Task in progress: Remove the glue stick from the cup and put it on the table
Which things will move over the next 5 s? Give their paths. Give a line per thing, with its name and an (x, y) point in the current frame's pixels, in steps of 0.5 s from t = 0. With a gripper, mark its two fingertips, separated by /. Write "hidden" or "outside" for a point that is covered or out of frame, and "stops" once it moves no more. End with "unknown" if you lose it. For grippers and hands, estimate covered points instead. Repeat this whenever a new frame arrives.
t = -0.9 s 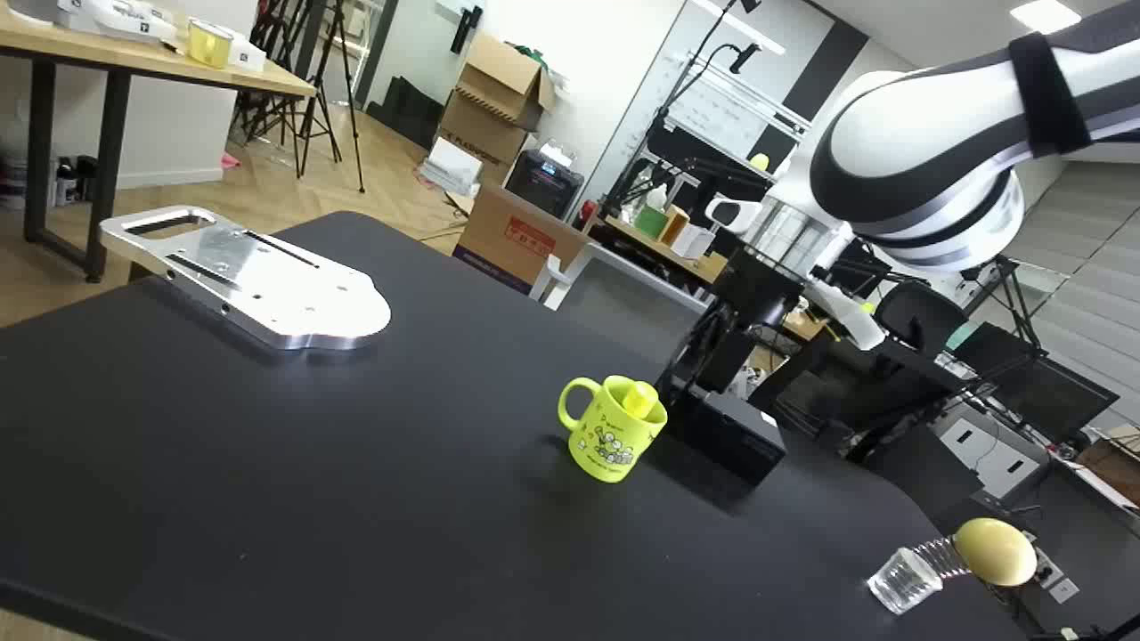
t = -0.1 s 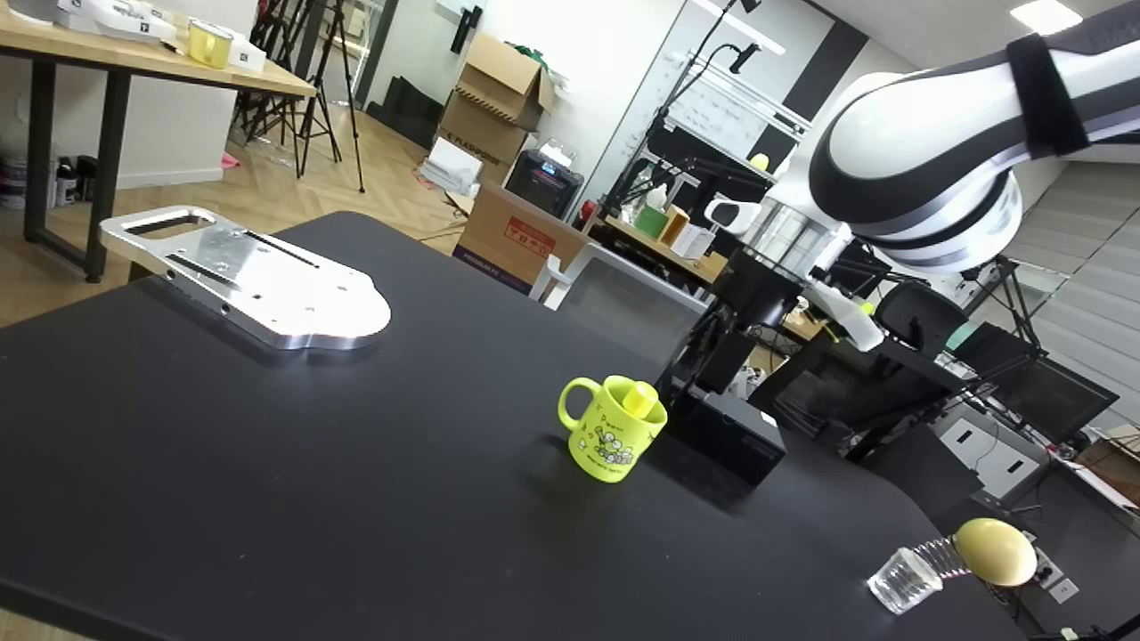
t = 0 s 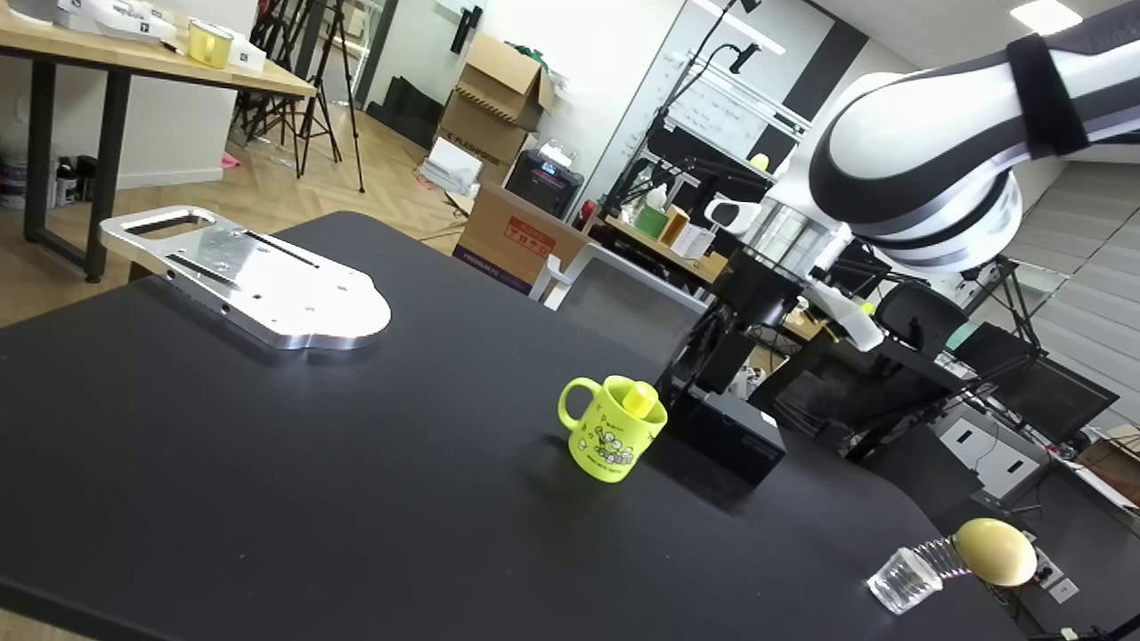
green and yellow glue stick: (618, 426) (618, 426) (618, 426) (618, 426) (618, 426) (619, 427) (620, 429) (621, 429) (623, 430) (647, 400) (697, 387)
gripper: (678, 377)/(679, 409) (678, 377)/(679, 410) (682, 378)/(670, 402) (648, 384)/(633, 406) (627, 379)/(613, 396) (619, 384)/(614, 390) (633, 399)/(625, 413) (651, 392)/(641, 413) (655, 404)/(650, 414) (680, 380)/(677, 389) (727, 343)/(729, 353)

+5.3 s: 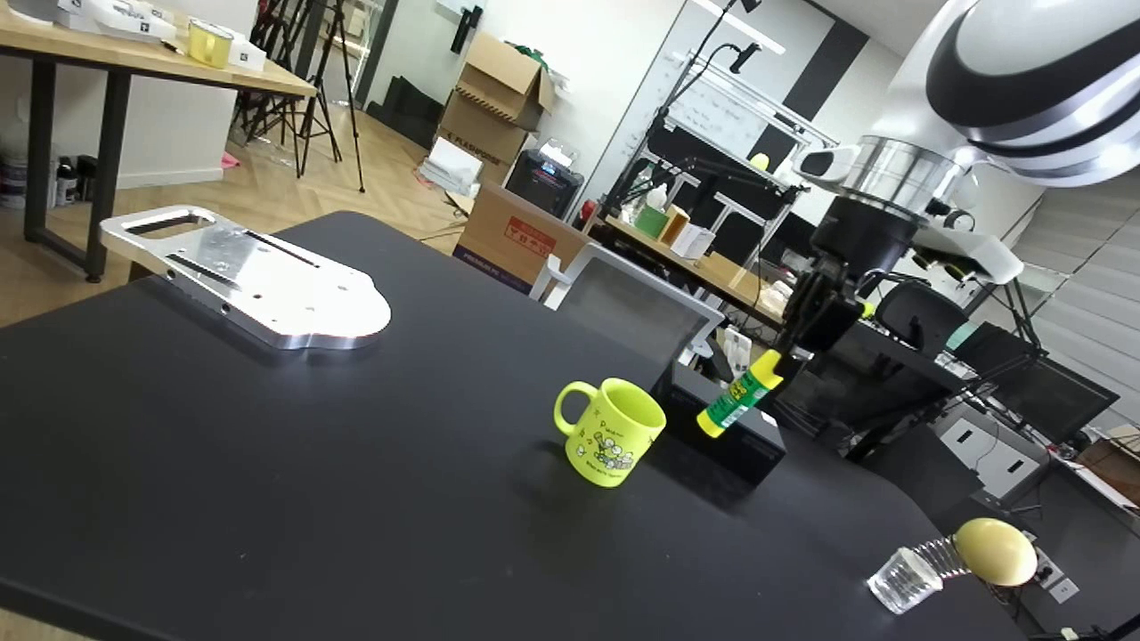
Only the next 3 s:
green and yellow glue stick: (739, 395) (863, 467) (987, 547) (1051, 618) hidden hidden hidden
gripper: (774, 362)/(780, 373) (887, 407)/(895, 419) (1029, 505)/(1042, 520) outside outside outside outside

